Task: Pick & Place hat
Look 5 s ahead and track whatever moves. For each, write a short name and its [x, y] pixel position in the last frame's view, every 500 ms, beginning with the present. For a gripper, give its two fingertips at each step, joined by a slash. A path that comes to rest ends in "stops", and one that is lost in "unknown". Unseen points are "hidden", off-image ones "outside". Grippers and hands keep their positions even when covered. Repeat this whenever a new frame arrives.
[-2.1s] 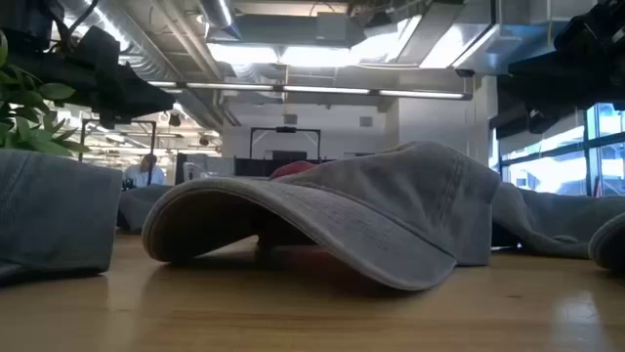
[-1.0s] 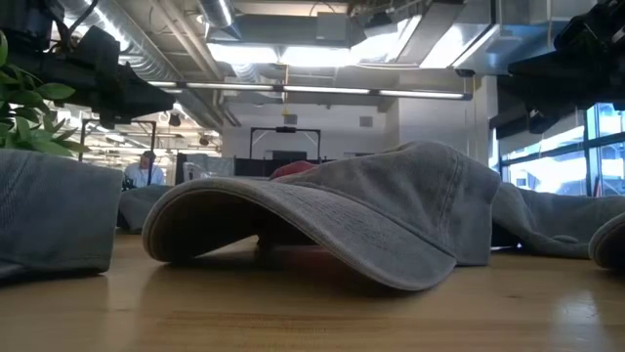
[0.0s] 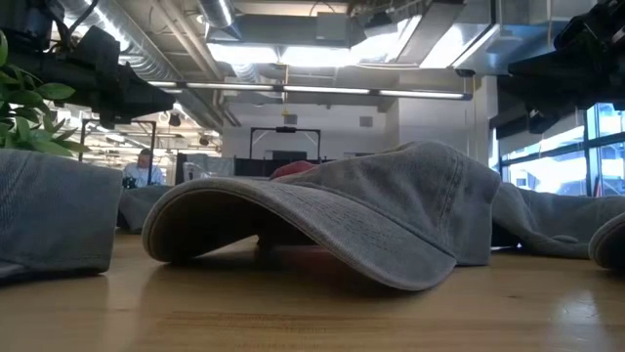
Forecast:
gray baseball cap: [557, 220] [557, 220] [557, 220] [557, 220] [557, 220] [557, 220] [557, 220] [556, 221] [555, 218] [541, 169] [503, 119]
robot's left gripper: [174, 106]/[176, 102] [174, 106]/[176, 102] [174, 106]/[176, 102] [174, 106]/[176, 102] [174, 84]/[176, 77] [174, 93]/[176, 86] stops
robot's right gripper: [508, 70]/[498, 82] [503, 66]/[495, 80] [490, 68]/[485, 96] [487, 71]/[487, 99] [473, 33]/[476, 55] [467, 73]/[454, 95] [590, 194]/[546, 197] [594, 266]/[560, 254] [572, 252]/[568, 251] [529, 108]/[528, 109] outside

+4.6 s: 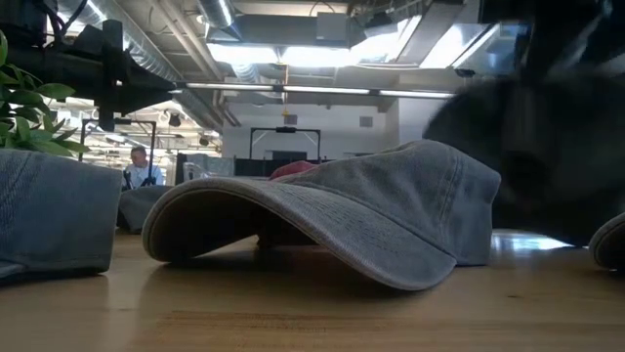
gray baseball cap: [537, 156] [495, 110] [452, 63] [410, 114] [393, 144] [382, 165] stops
robot's left gripper: [174, 96]/[176, 89] [174, 96]/[176, 89] [174, 96]/[176, 89] [174, 96]/[176, 89] [174, 96]/[176, 89] [173, 100]/[176, 93] [173, 100]/[176, 93] [172, 101]/[175, 94] [172, 103]/[175, 97] [170, 105]/[173, 99] [166, 109]/[171, 103]
robot's right gripper: [526, 75]/[525, 77] outside [452, 19]/[453, 20] [419, 84]/[419, 84] [385, 118]/[386, 119] [376, 138]/[378, 139] [367, 118]/[375, 122] [370, 52]/[377, 65] [447, 37]/[452, 68] outside outside

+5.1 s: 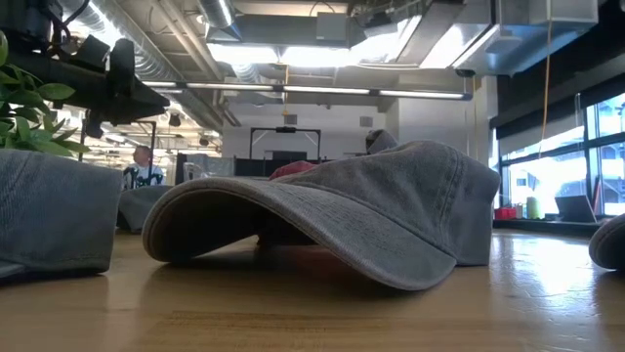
gray baseball cap: [615, 242] [615, 242] [621, 245] [613, 235] [537, 180] [465, 112] [434, 74] [421, 61] [414, 56] [406, 51] [403, 50]
robot's left gripper: [166, 110]/[170, 104] [166, 110]/[170, 104] [166, 110]/[170, 104] [166, 110]/[170, 104] [166, 109]/[170, 103] [166, 109]/[170, 103] [171, 87]/[173, 79] [183, 66]/[183, 56] [216, 66]/[217, 57] [291, 1]/outside [345, 5]/outside
robot's right gripper: outside outside outside outside [541, 137]/[540, 137] [458, 31]/[458, 30] [466, 24]/[466, 24] outside outside outside outside

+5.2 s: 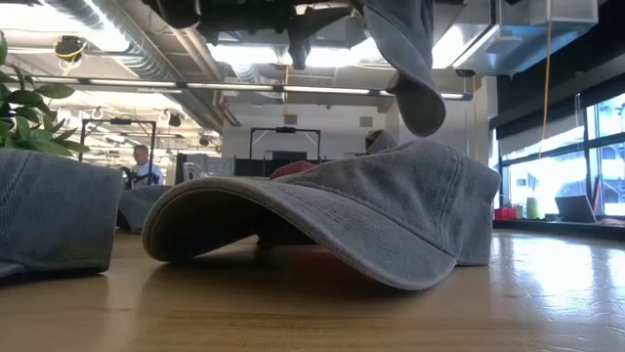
gray baseball cap: [403, 51] [402, 52] [394, 47] [394, 49] [390, 54] [391, 55] [364, 89] [359, 95] [378, 68] [389, 110] [383, 131]
robot's left gripper: [349, 8]/outside outside outside outside outside outside [346, 15]/[346, 15] [345, 20]/[345, 20] outside [369, 67]/[369, 67] [356, 89]/[356, 89]
robot's right gripper: outside outside outside outside [405, 2]/[405, 1] [406, 5]/[405, 4] [412, 15]/[417, 28] [393, 51]/[402, 68] [404, 47]/[413, 61] [404, 41]/[414, 54] [398, 60]/[408, 75]

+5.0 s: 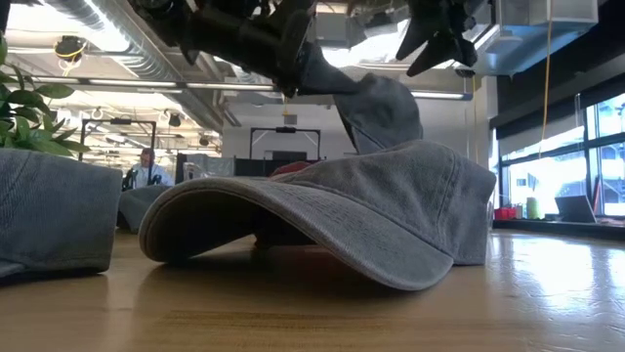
gray baseball cap: [383, 131] [383, 131] [383, 131] [381, 131] [390, 116] [405, 74] [406, 118] [404, 145] [404, 157] [404, 164] [402, 164]
robot's left gripper: [356, 89]/[356, 89] [356, 88]/[356, 88] [356, 88]/[356, 88] [356, 89]/[356, 89] [333, 43]/[336, 40] [320, 49]/[322, 43] [320, 50]/[322, 44] [317, 58]/[319, 52] stops
robot's right gripper: [398, 60]/[408, 75] [390, 76]/[406, 92] [390, 86]/[405, 99] [398, 95]/[399, 95] [400, 70]/[400, 70] [429, 18]/[429, 18] [422, 80]/[422, 80] [413, 118]/[413, 119] [409, 139]/[409, 139] [397, 130]/[397, 130] [393, 127]/[400, 133]

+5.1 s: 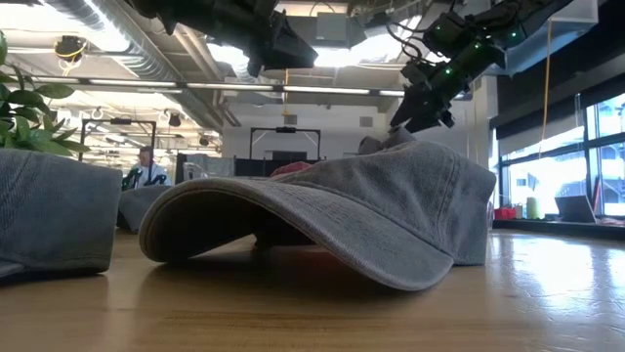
robot's left gripper: [314, 63]/[317, 58] [310, 72]/[314, 67] [308, 78]/[311, 73] [302, 88]/[305, 84] [281, 90]/[282, 83] [302, 127]/[304, 120] [307, 159]/[313, 153] [286, 171]/[294, 171] [291, 177]/[294, 175] stops
robot's right gripper: [391, 125]/[400, 133] [382, 112]/[393, 126] [384, 113]/[395, 127] [382, 83]/[390, 99] [380, 54]/[384, 77] [376, 54]/[383, 73] [379, 58]/[386, 77] stops

